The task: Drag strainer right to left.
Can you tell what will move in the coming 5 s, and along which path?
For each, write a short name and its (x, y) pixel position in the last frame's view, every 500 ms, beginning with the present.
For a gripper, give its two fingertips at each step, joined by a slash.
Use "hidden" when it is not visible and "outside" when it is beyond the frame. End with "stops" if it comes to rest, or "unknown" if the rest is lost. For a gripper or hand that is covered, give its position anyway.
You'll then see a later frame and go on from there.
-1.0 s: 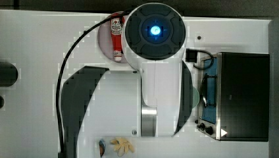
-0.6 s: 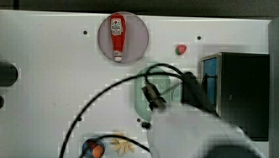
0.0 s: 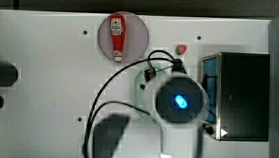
green oval strainer: (153, 93) (153, 93) (153, 93) (151, 93) (138, 92) (123, 91) (102, 91) (91, 94) (78, 93) (66, 93) (58, 92)
gripper: (160, 106)/(150, 80) (143, 116)/(139, 98) (142, 105)/(140, 87) (140, 108)/(139, 90) (127, 107)/(126, 90) (108, 105)/(107, 87) (90, 103)/(87, 86) (80, 106)/(79, 89) (60, 102)/(61, 84) (48, 100)/(49, 82) (43, 101)/(42, 84)

